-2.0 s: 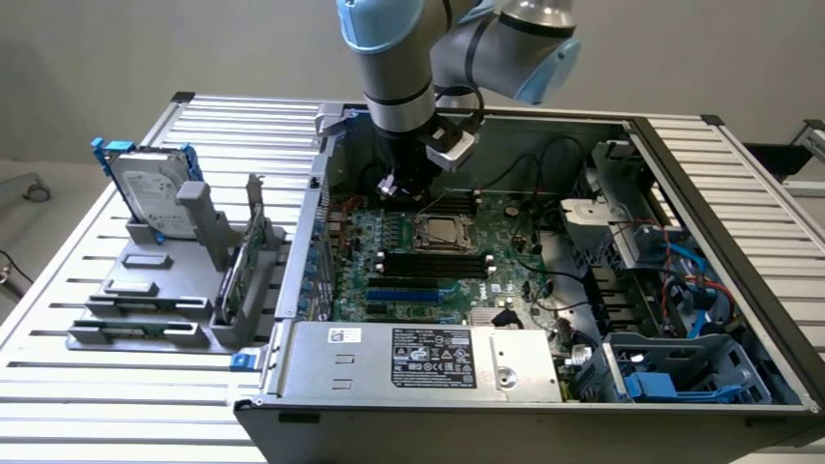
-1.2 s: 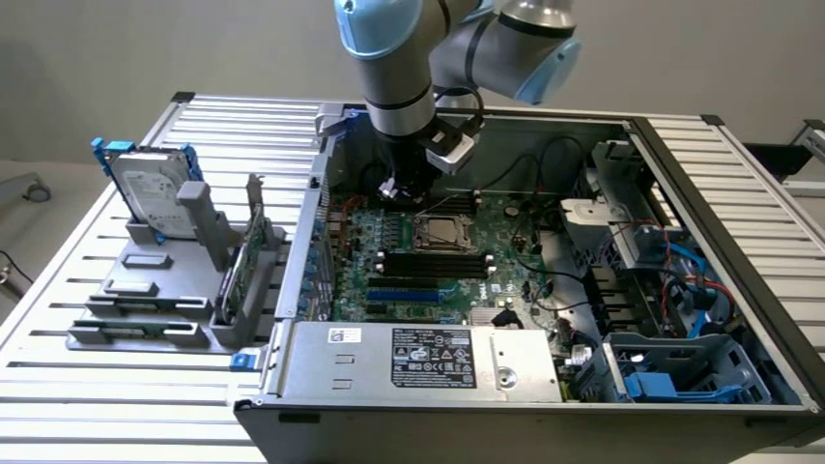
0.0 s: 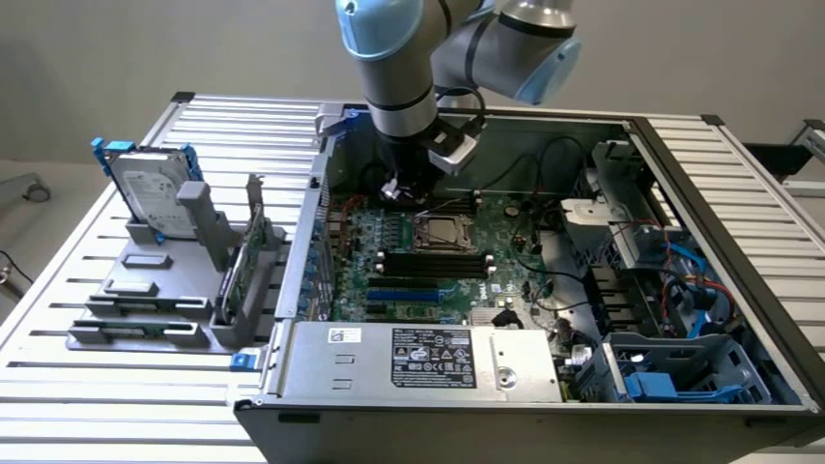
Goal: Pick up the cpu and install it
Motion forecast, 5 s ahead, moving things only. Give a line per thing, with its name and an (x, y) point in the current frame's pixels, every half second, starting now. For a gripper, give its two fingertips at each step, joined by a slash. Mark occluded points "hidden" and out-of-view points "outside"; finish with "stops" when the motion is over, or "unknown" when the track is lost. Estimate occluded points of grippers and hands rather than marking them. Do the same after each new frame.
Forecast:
gripper: (428, 205)/(428, 204) (430, 205)/(430, 205) (431, 206)/(431, 206) (433, 208)/(433, 207) (434, 208)/(435, 208) (437, 208)/(437, 207) (440, 208)/(440, 208) (442, 208)/(442, 208) stops

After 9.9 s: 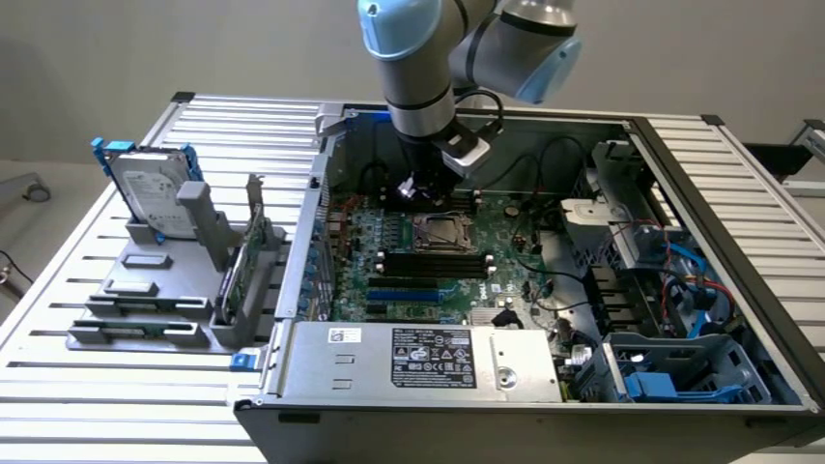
metal CPU socket lever: (442, 214) (441, 211) (439, 207) (435, 203) stops
gripper: (446, 207)/(447, 207) (441, 207)/(441, 206) (435, 206)/(435, 206) (430, 202)/(430, 202) (425, 199)/(425, 199) (421, 199)/(421, 198) (420, 199)/(421, 199) (421, 200)/(422, 200) stops

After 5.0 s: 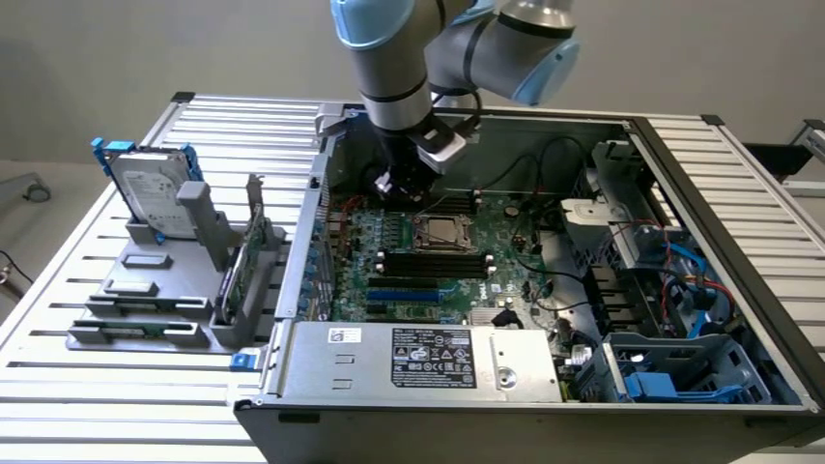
gripper: (426, 203)/(426, 203) (428, 204)/(428, 203) (430, 205)/(431, 205) (433, 206)/(433, 205) (436, 207)/(436, 206) (439, 208)/(439, 207) stops

